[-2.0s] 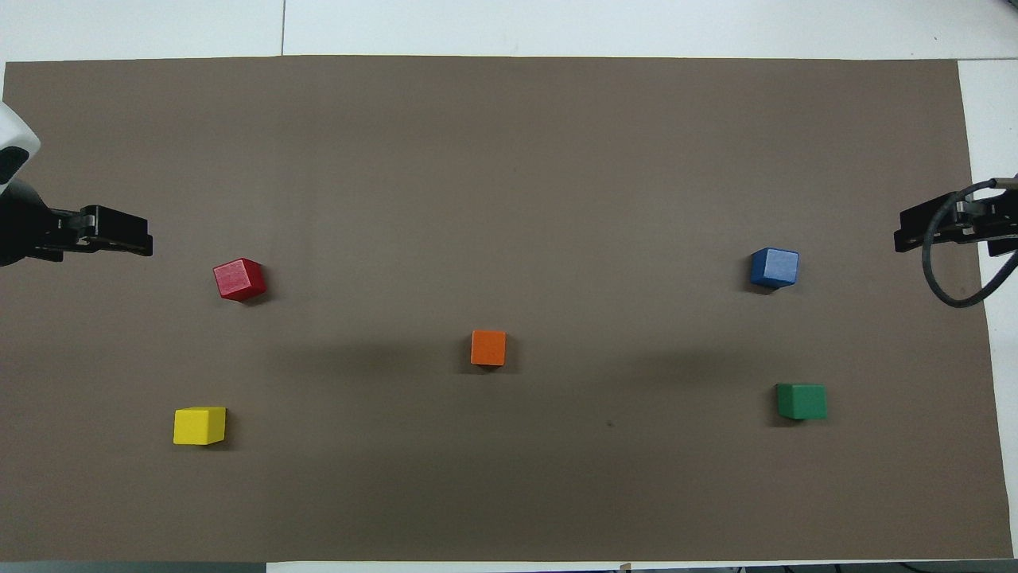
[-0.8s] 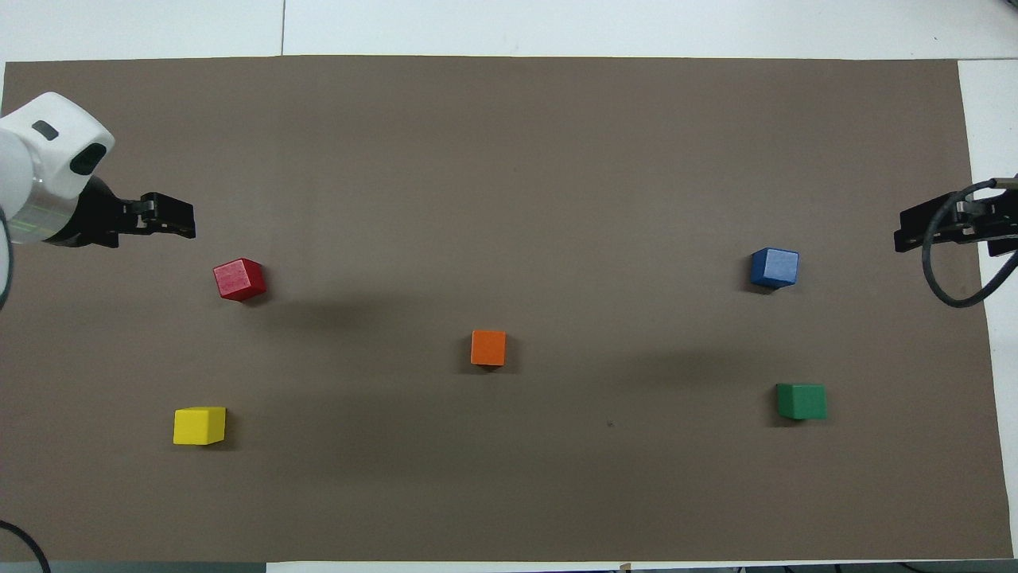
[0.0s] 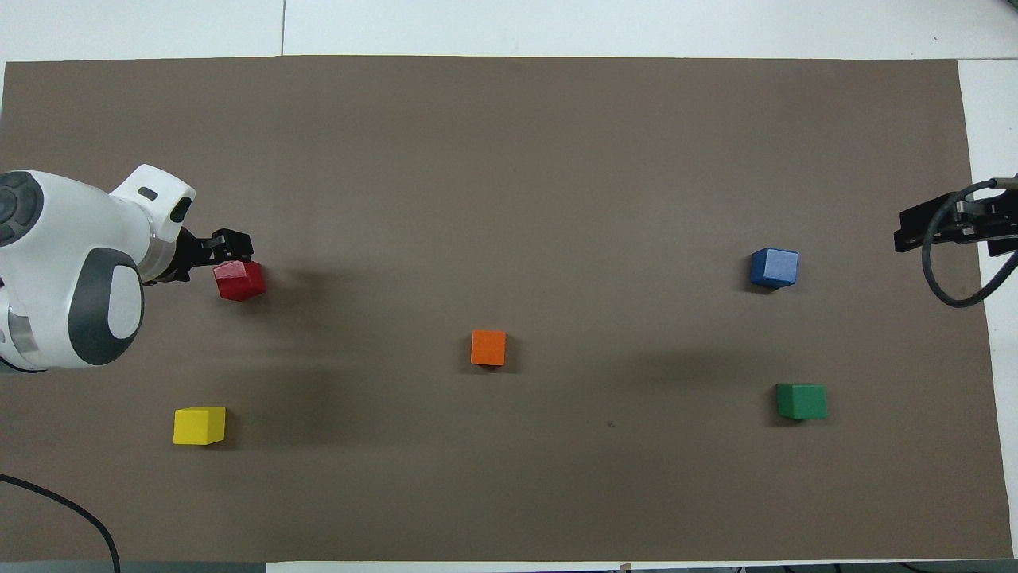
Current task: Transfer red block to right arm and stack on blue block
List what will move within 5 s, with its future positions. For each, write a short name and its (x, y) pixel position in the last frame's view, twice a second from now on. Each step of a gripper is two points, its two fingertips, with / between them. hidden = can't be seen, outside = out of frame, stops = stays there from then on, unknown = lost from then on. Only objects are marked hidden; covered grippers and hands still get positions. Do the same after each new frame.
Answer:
red block: (240, 280) (240, 280) (240, 280) (238, 276) (287, 272) (409, 314) (471, 298) (502, 282) (504, 263) (507, 258) (505, 254)
robot's left gripper: (243, 252)/(186, 270) (252, 262)/(197, 280) (269, 268)/(219, 283) (251, 266)/(219, 278) (292, 244)/(270, 276) (425, 286)/(408, 331) (484, 275)/(483, 328) (512, 255)/(520, 307) (502, 232)/(514, 282) (509, 233)/(522, 281) (506, 227)/(521, 276)
robot's right gripper: (991, 246)/(903, 242) (990, 246)/(902, 241) (896, 208)/(844, 193) (748, 227)/(744, 208) (654, 240)/(691, 209) (578, 265)/(633, 237) (504, 267)/(563, 244) (484, 262)/(539, 241) (487, 259)/(542, 238) (489, 252)/(541, 232) (487, 241)/(516, 227)

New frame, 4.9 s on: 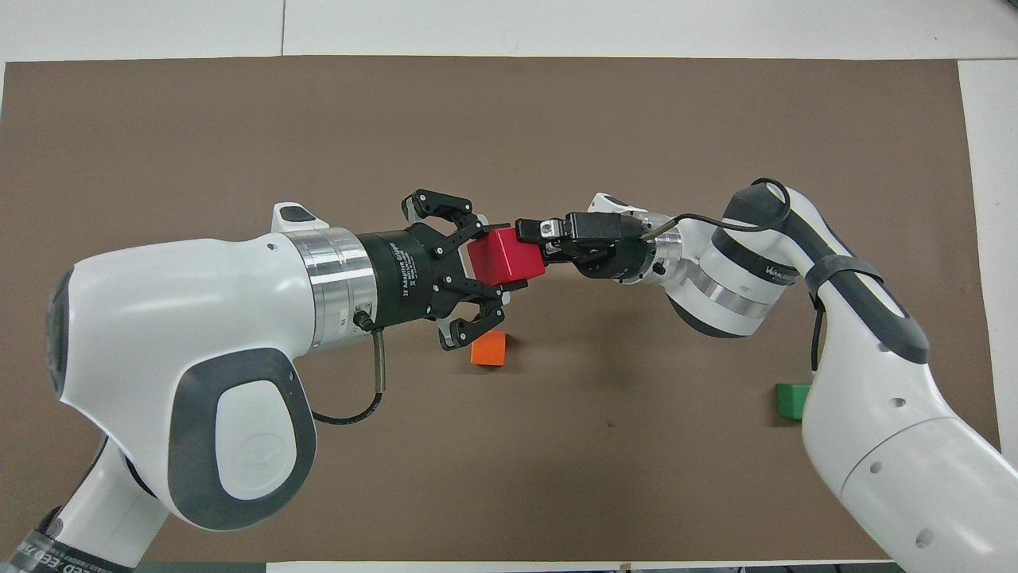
red block: (506, 256) (504, 249) (575, 205) (672, 183) (793, 207) (807, 217) (795, 231) (791, 243) (791, 251) (791, 257) (791, 261)
robot's left gripper: (507, 229)/(521, 277) (499, 220)/(518, 283) (438, 204)/(461, 289) (351, 203)/(359, 284) (292, 216)/(276, 287) (257, 262)/(202, 302) (200, 282)/(124, 297) (190, 281)/(112, 294) (167, 261)/(83, 269) (174, 260)/(90, 267) (181, 271)/(97, 275)
robot's right gripper: (487, 242)/(516, 229) (486, 235)/(514, 221) (527, 193)/(549, 168) (688, 173)/(680, 146) (815, 197)/(784, 184) (844, 197)/(804, 193) (814, 214)/(778, 207) (811, 231)/(776, 222) (812, 240)/(777, 230) (812, 244)/(778, 235) (812, 249)/(778, 239)

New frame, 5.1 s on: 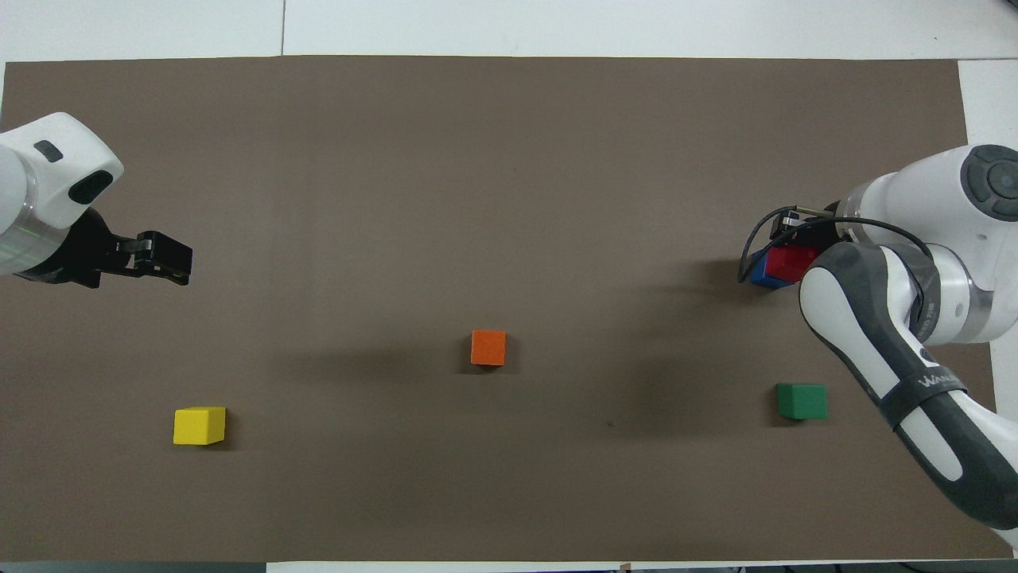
robot's left gripper: (181, 272)/(96, 275) (180, 274)/(96, 274) (188, 274)/(104, 272) (174, 274)/(88, 273) (165, 274)/(78, 275) (160, 255)/(73, 258) (161, 248)/(75, 252) (156, 248)/(70, 253) stops
robot's right gripper: (812, 249)/(778, 240) (812, 250)/(777, 241) (821, 252)/(770, 239) (821, 234)/(760, 221) (881, 244)/(807, 228) (1015, 293)/(919, 281) outside/(940, 274) outside/(947, 264) outside/(964, 246) outside/(957, 253) outside/(957, 249)

